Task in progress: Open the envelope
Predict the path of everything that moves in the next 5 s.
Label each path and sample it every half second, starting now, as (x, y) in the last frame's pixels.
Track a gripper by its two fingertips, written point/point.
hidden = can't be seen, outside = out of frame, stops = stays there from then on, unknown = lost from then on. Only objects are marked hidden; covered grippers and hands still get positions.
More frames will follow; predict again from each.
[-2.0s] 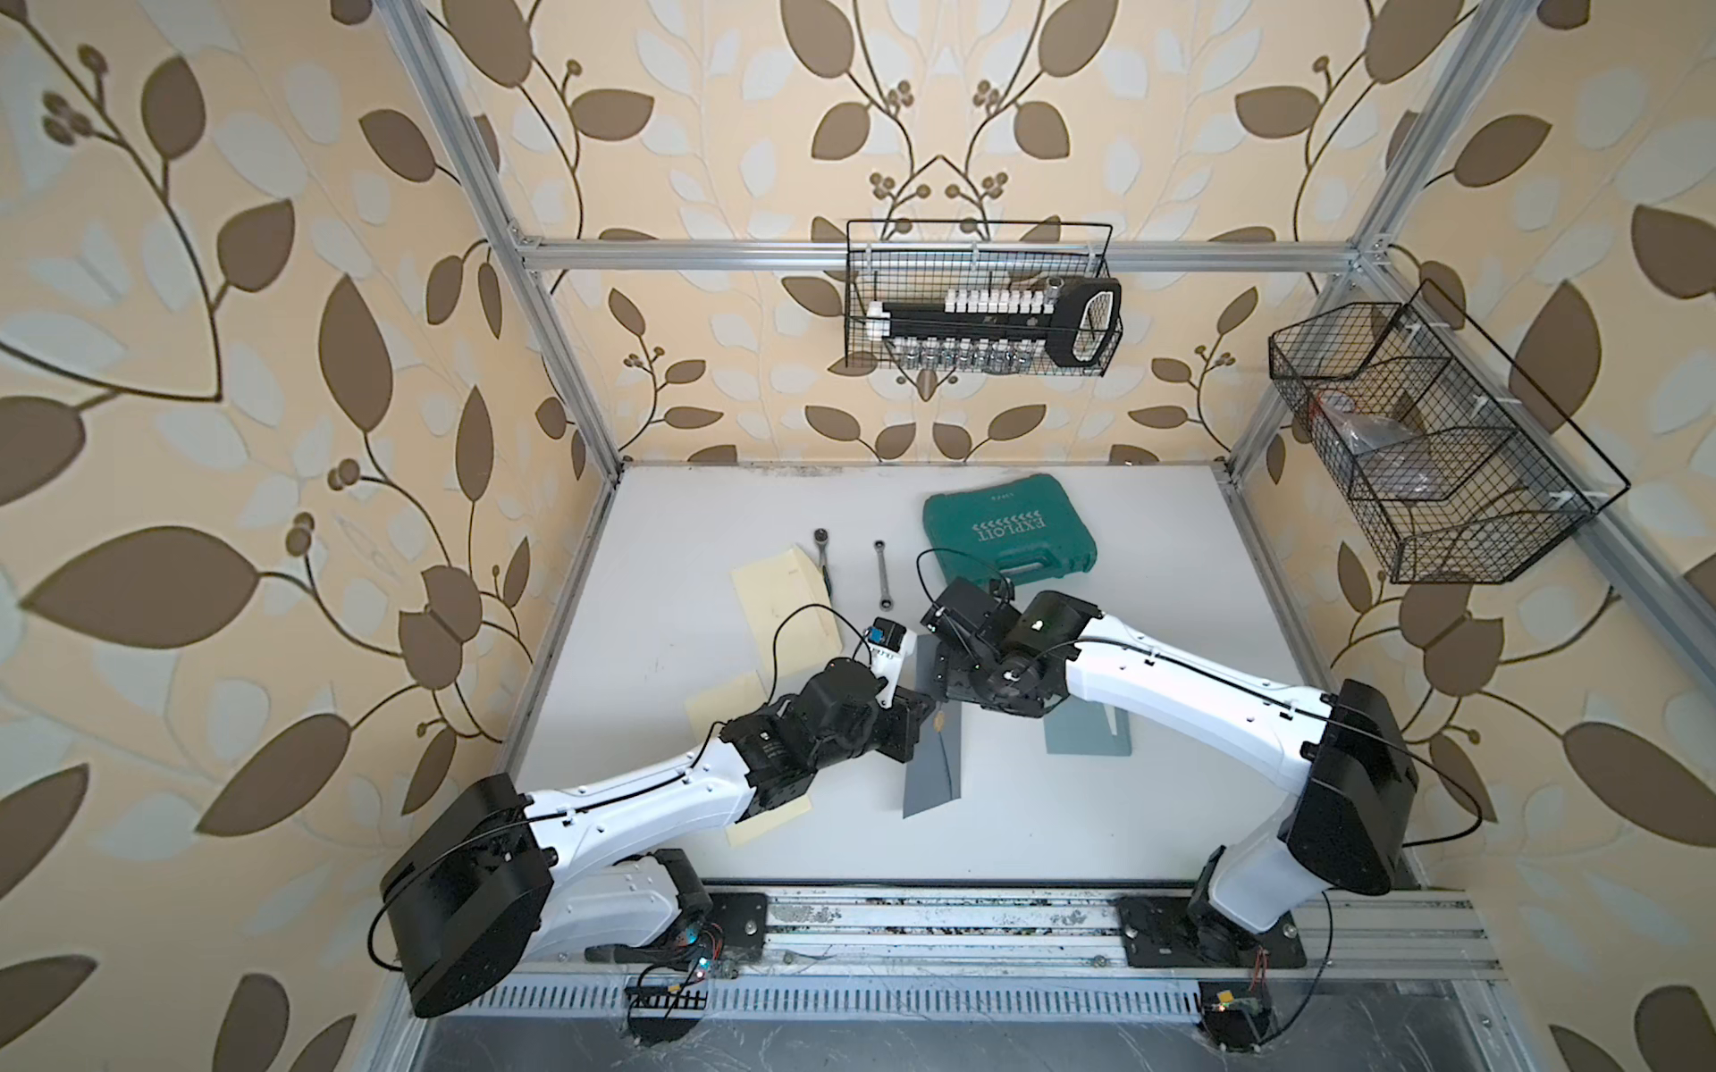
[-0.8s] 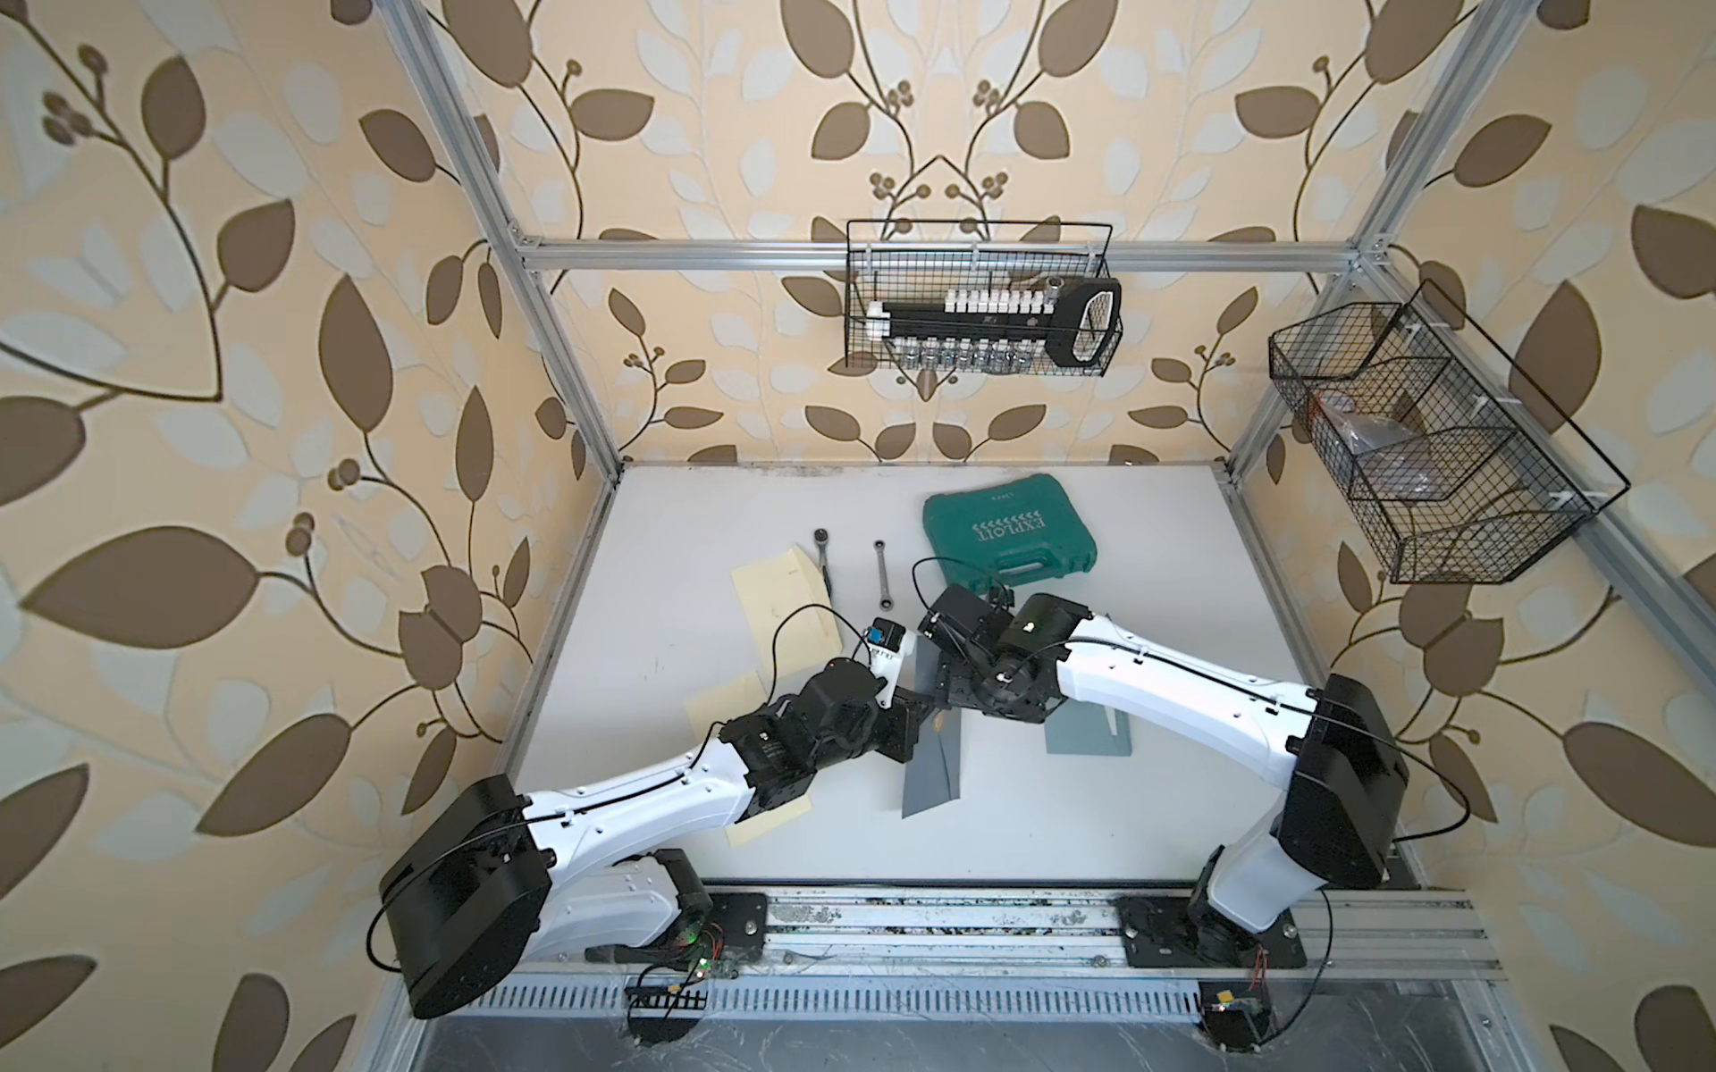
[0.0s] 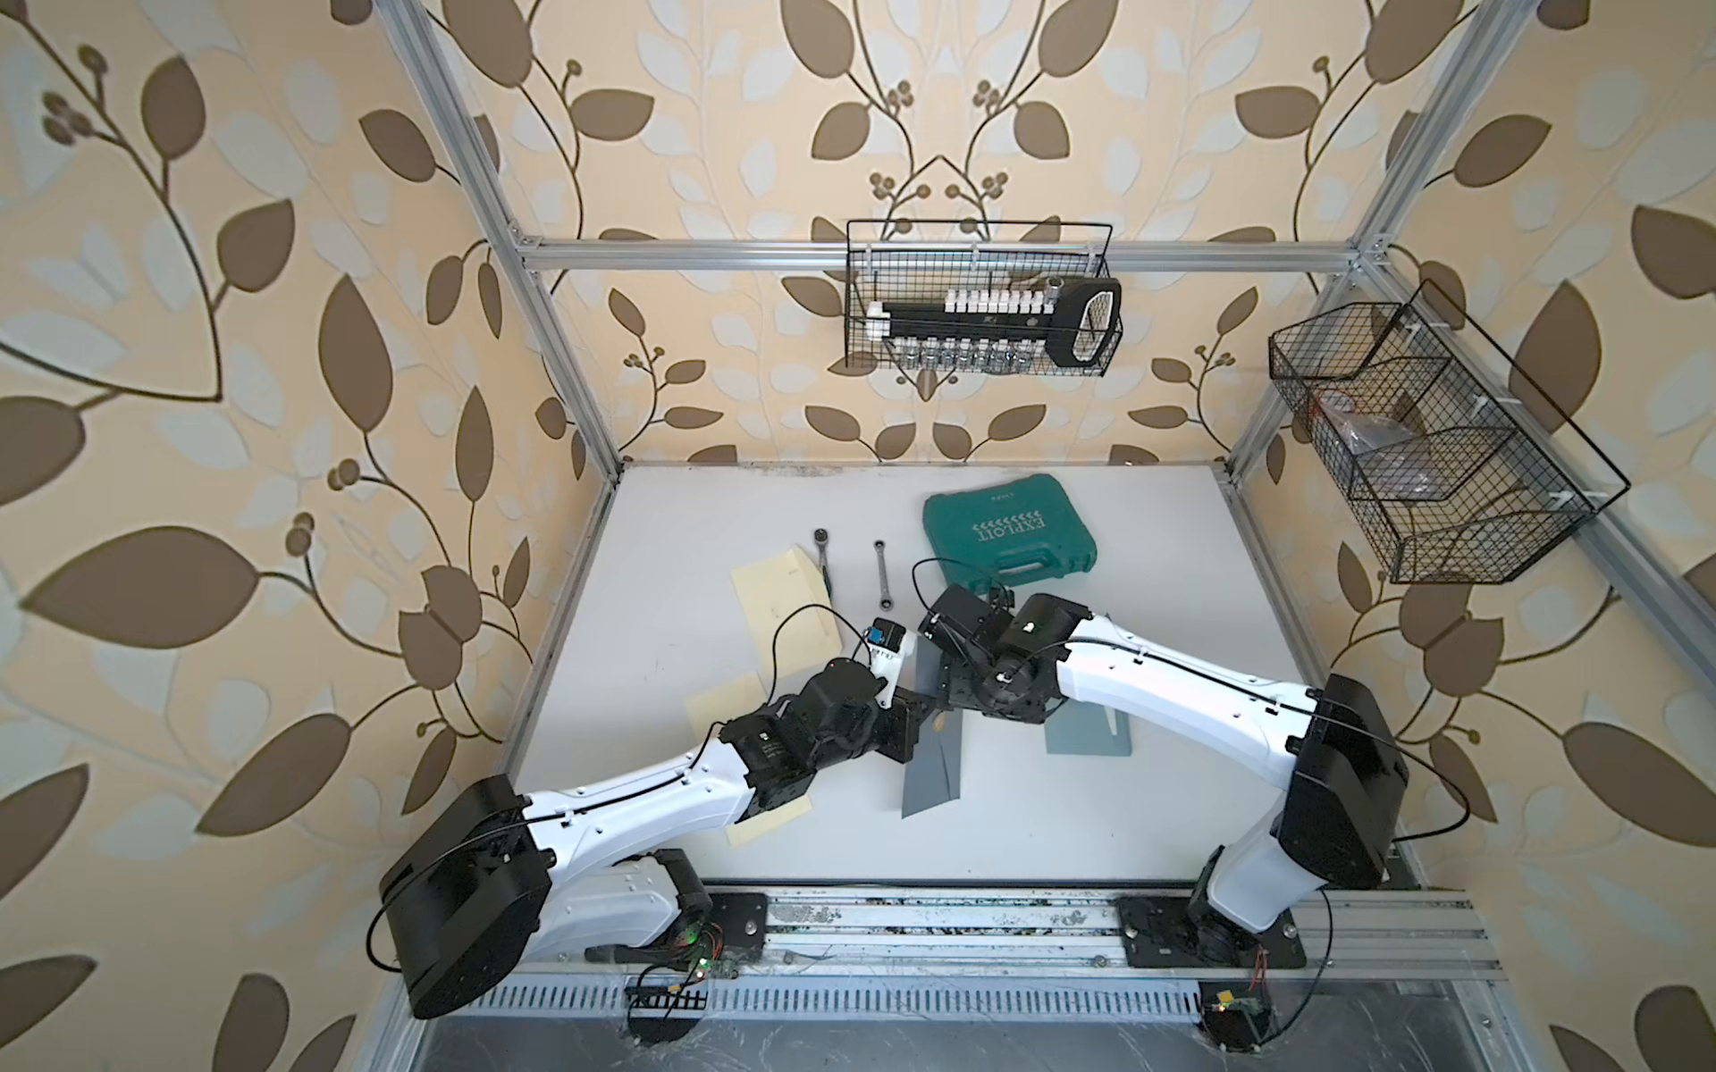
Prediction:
dark grey envelope: (933, 724) (933, 724) (925, 718) (924, 713) (915, 689) (904, 654) (907, 654) (909, 652) (914, 653) (930, 648) (930, 646)
robot's left gripper: (932, 703)/(933, 704) (931, 703)/(933, 703) (927, 698)/(928, 699) (926, 697)/(927, 697) (907, 672)/(908, 672) (899, 639)/(900, 639) stops
robot's right gripper: (951, 694)/(1011, 703) (951, 694)/(1011, 703) (954, 699)/(1013, 707) (953, 697)/(1013, 704) (978, 683)/(1037, 689) (932, 705)/(979, 693) (955, 678)/(999, 676) (951, 678)/(991, 674) (934, 681)/(970, 678) (963, 663)/(985, 673) (965, 656)/(976, 665)

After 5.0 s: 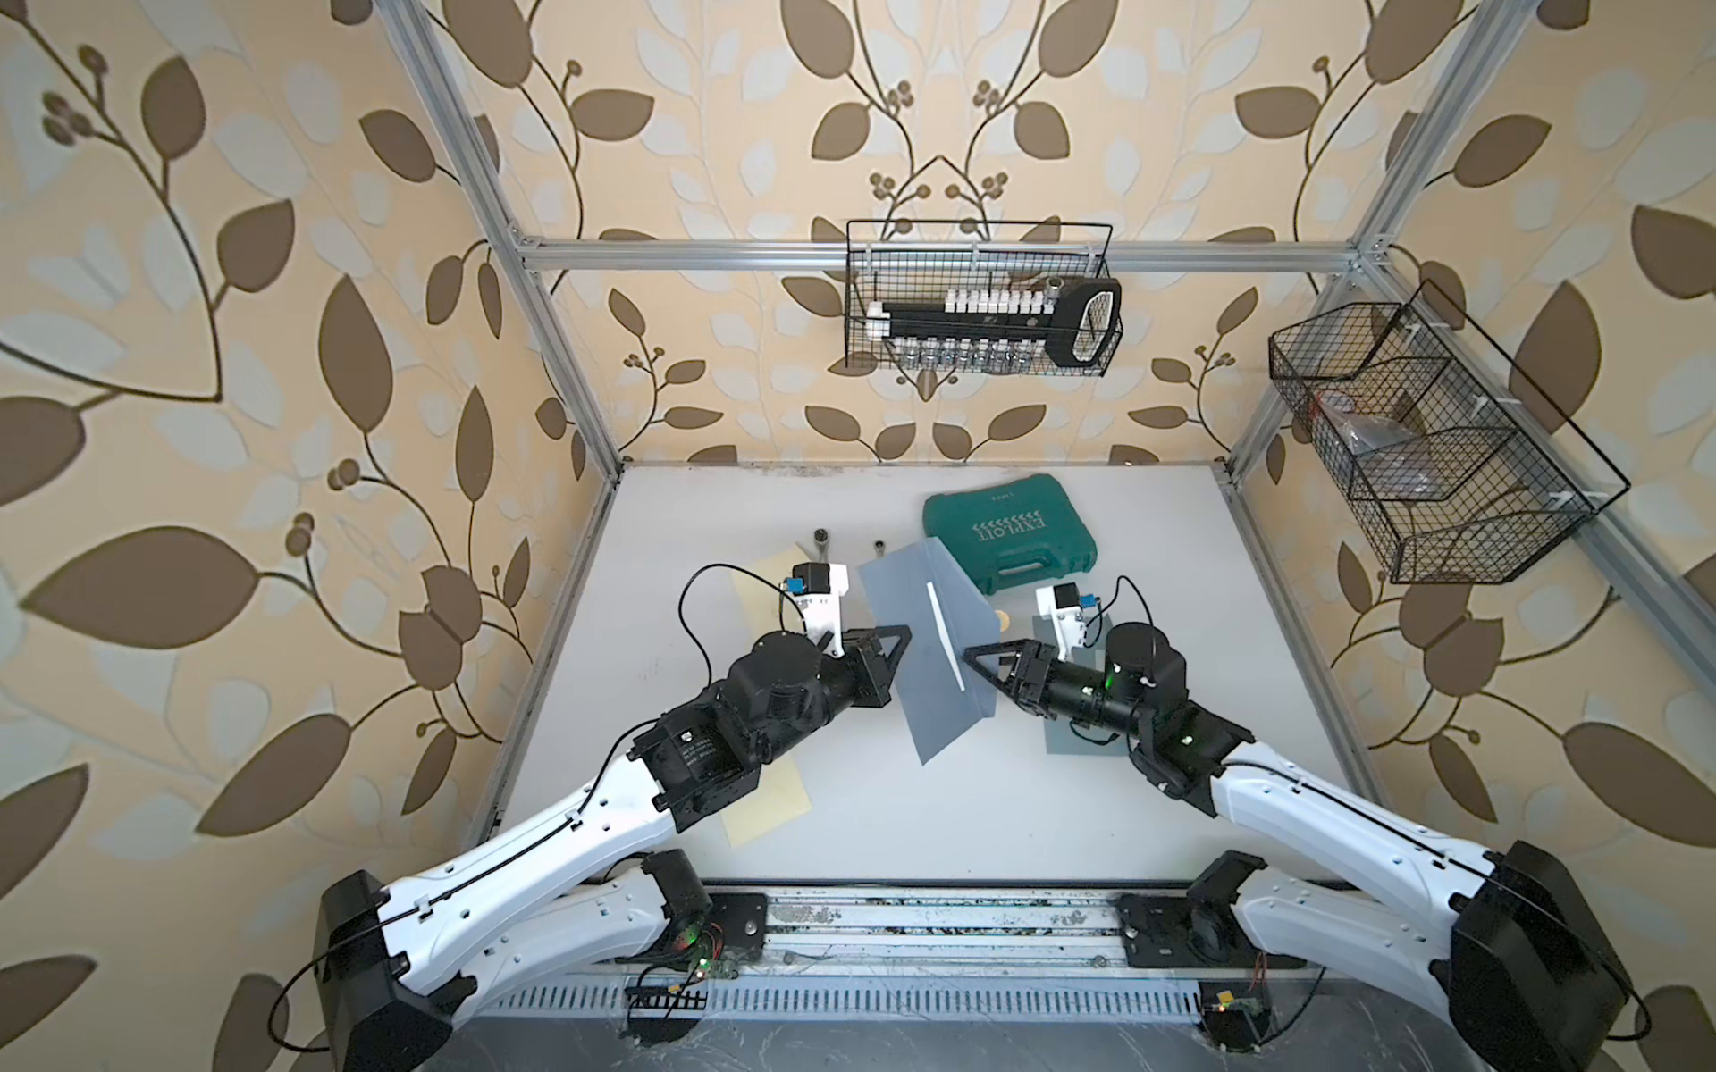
dark grey envelope: (930, 646) (928, 643) (925, 638) (946, 646) (966, 659) (965, 692) (949, 695) (947, 681) stops
robot's left gripper: (906, 632)/(908, 632) (905, 631)/(906, 631) (899, 626)/(900, 626) (887, 626)/(899, 623) (832, 651)/(884, 628) (814, 662)/(875, 636) (820, 657)/(882, 634) (826, 661)/(889, 640) (827, 663)/(891, 643) (775, 680)/(826, 635) (740, 747)/(787, 692)
robot's right gripper: (965, 656)/(976, 665) (957, 656)/(961, 663) (962, 652)/(964, 655) (971, 654)/(971, 654) (995, 668)/(996, 669) (991, 694)/(992, 695) (980, 708)/(986, 714) (972, 692)/(985, 703) (993, 692)/(1022, 711) (968, 676)/(1008, 689) (862, 732)/(907, 721)

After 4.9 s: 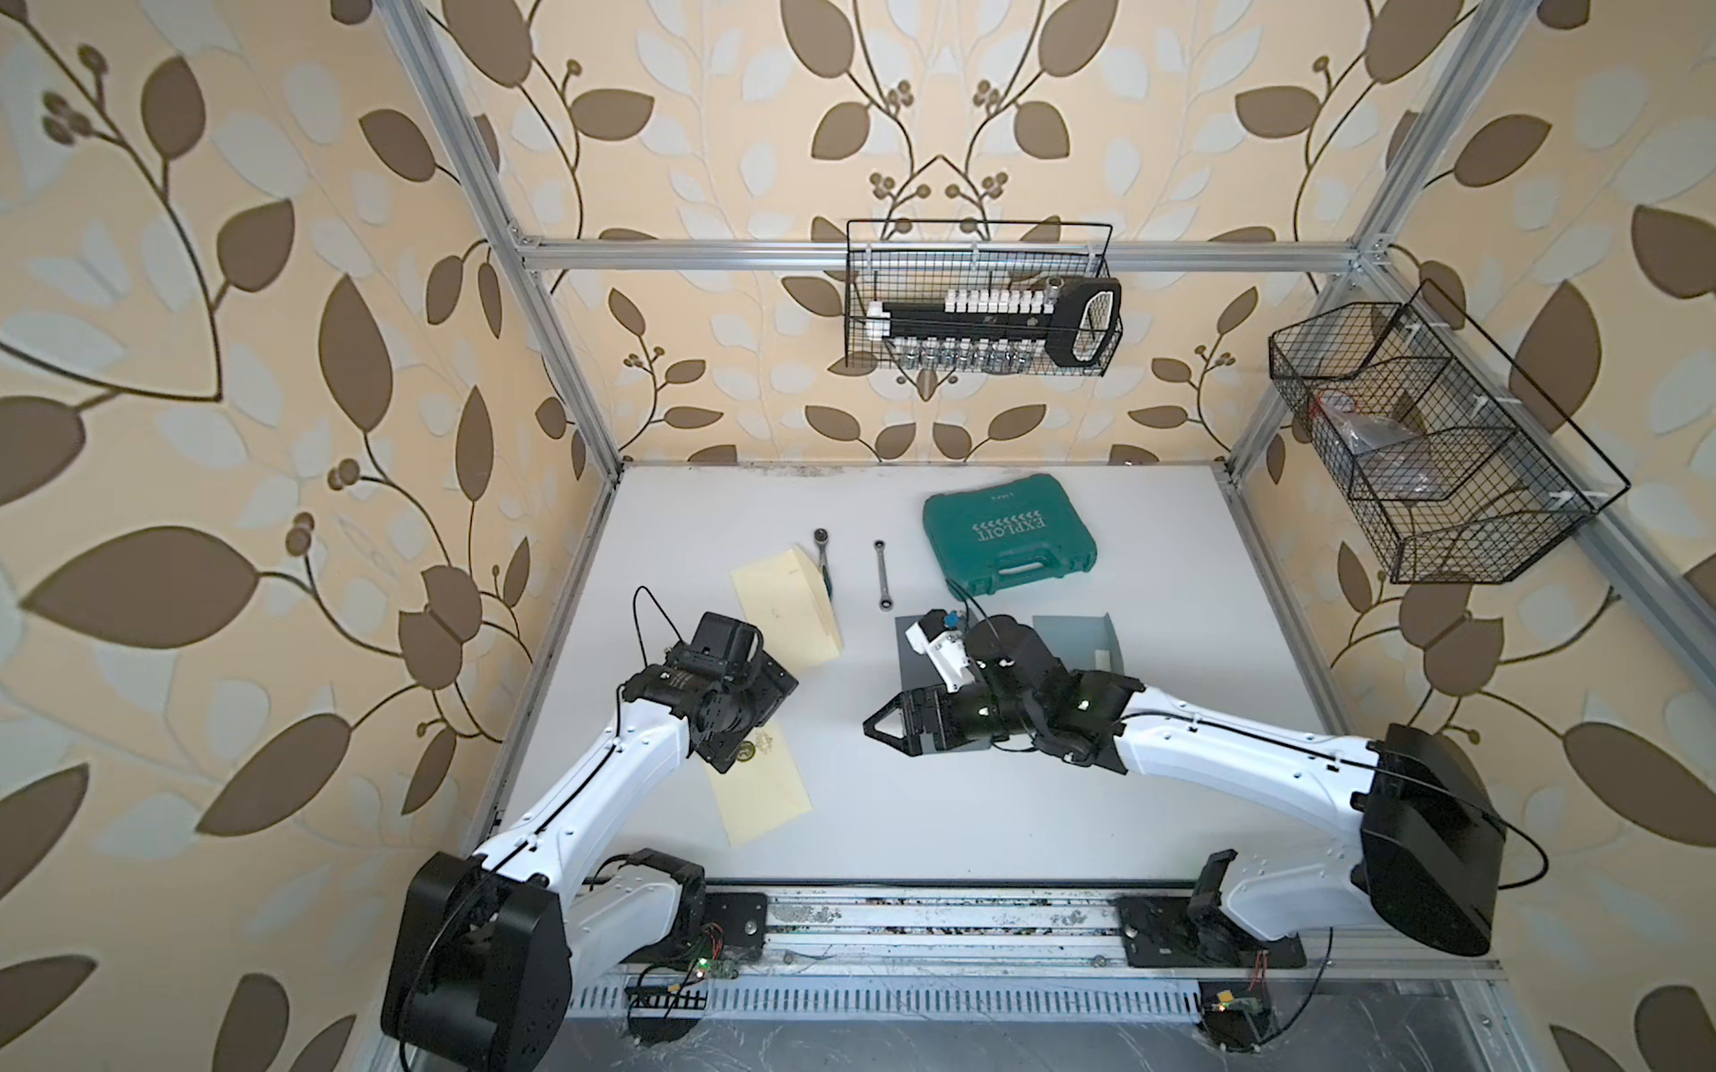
cream envelope with round seal: (748, 758) (748, 758) (751, 758) (802, 761) (812, 766) (812, 766) (804, 768) (801, 766) (814, 763) stops
robot's left gripper: (739, 742)/(785, 686) (743, 760)/(794, 710) (752, 764)/(806, 718) (805, 768)/(865, 736) (793, 758)/(854, 722) (743, 772)/(796, 721) (744, 783)/(795, 730) (744, 799)/(795, 746) (775, 782)/(824, 732) stops
robot's right gripper: (867, 728)/(912, 717) (857, 742)/(905, 732) (857, 748)/(907, 739) (874, 736)/(926, 737) (881, 729)/(928, 734) (832, 750)/(874, 750) (824, 762)/(863, 761) (811, 804)/(846, 799) (826, 799)/(860, 800) (852, 770)/(887, 776) (858, 759)/(892, 765)

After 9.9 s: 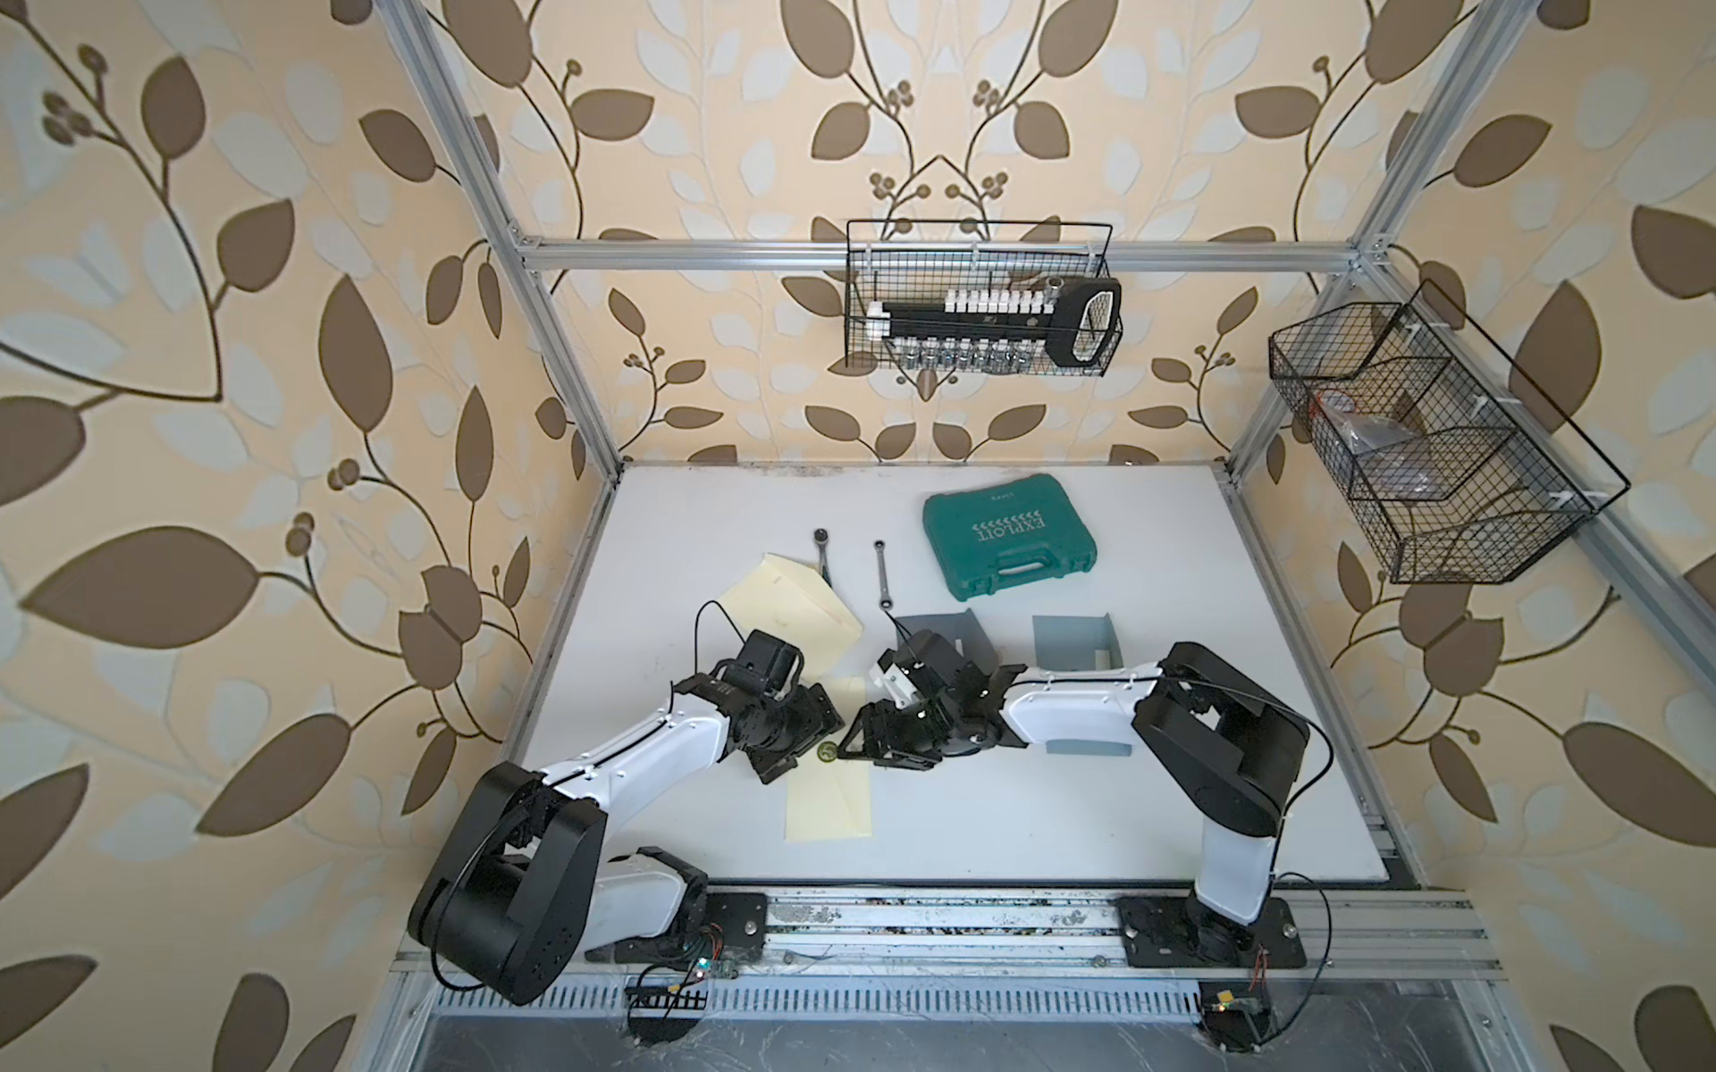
robot's left gripper: (797, 761)/(842, 725) (798, 761)/(839, 728) (798, 761)/(837, 730) (798, 761)/(837, 729) (792, 769)/(834, 735) (793, 810)/(836, 773) (790, 840)/(837, 805) stops
robot's right gripper: (840, 753)/(874, 761) (844, 752)/(870, 760) (844, 750)/(869, 757) (848, 747)/(872, 755) (853, 743)/(878, 753) (847, 783)/(876, 791) (844, 792)/(873, 801) (843, 791)/(873, 801) (843, 790)/(874, 800) (846, 788)/(869, 797) (848, 795)/(857, 799)

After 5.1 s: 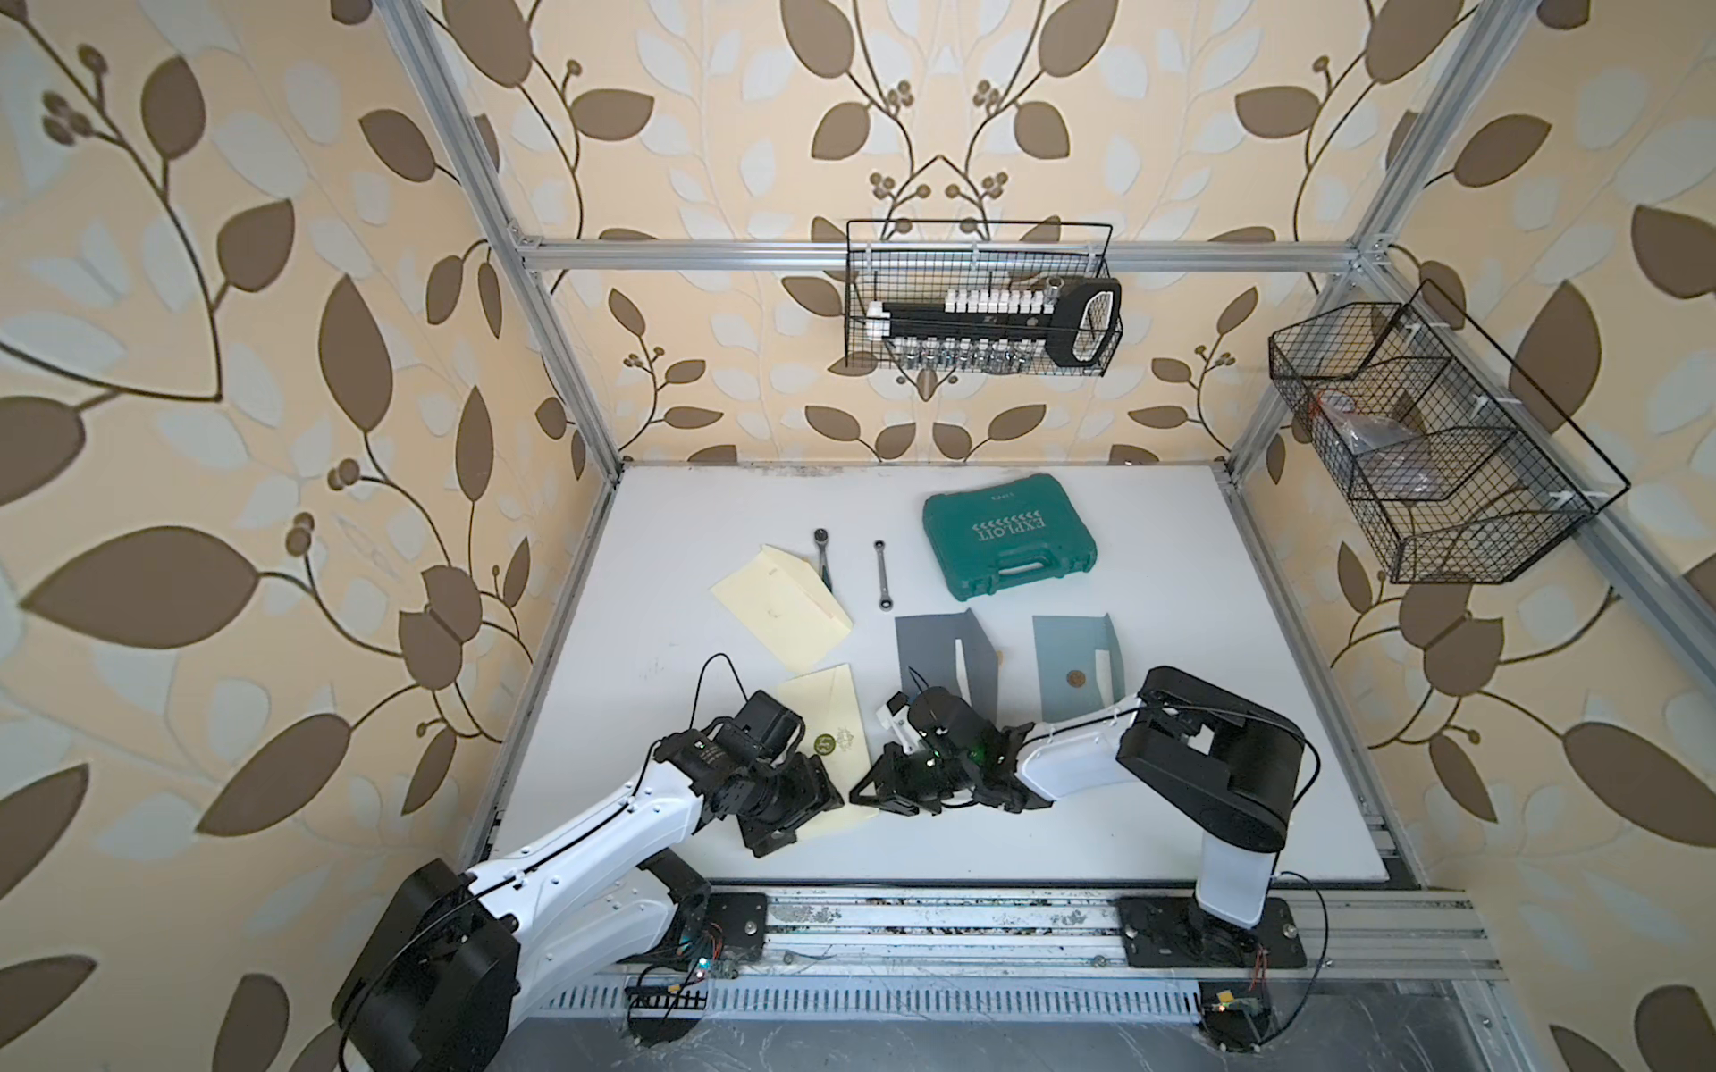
cream envelope with round seal: (826, 750) (859, 702) (891, 655) (921, 611) (931, 589) (915, 599) (904, 608) (901, 608) (901, 609) (901, 622) (901, 651)
robot's left gripper: (796, 835)/(841, 803) (776, 792)/(827, 756) (773, 694)/(831, 660) (811, 619)/(864, 593) (860, 596)/(891, 576) (871, 597)/(894, 581) (870, 595)/(891, 581) (871, 594)/(889, 582) (870, 590)/(880, 583) (870, 591)/(871, 590) (882, 624)/(883, 624)
robot's right gripper: (852, 797)/(857, 799) (876, 777)/(878, 777) (931, 693)/(932, 693) (987, 644)/(988, 643) (963, 663)/(963, 663) (950, 671)/(951, 671) (943, 678)/(944, 677) (941, 680)/(942, 679) (939, 678)/(939, 678) (937, 680)/(939, 678) (972, 649)/(993, 649)

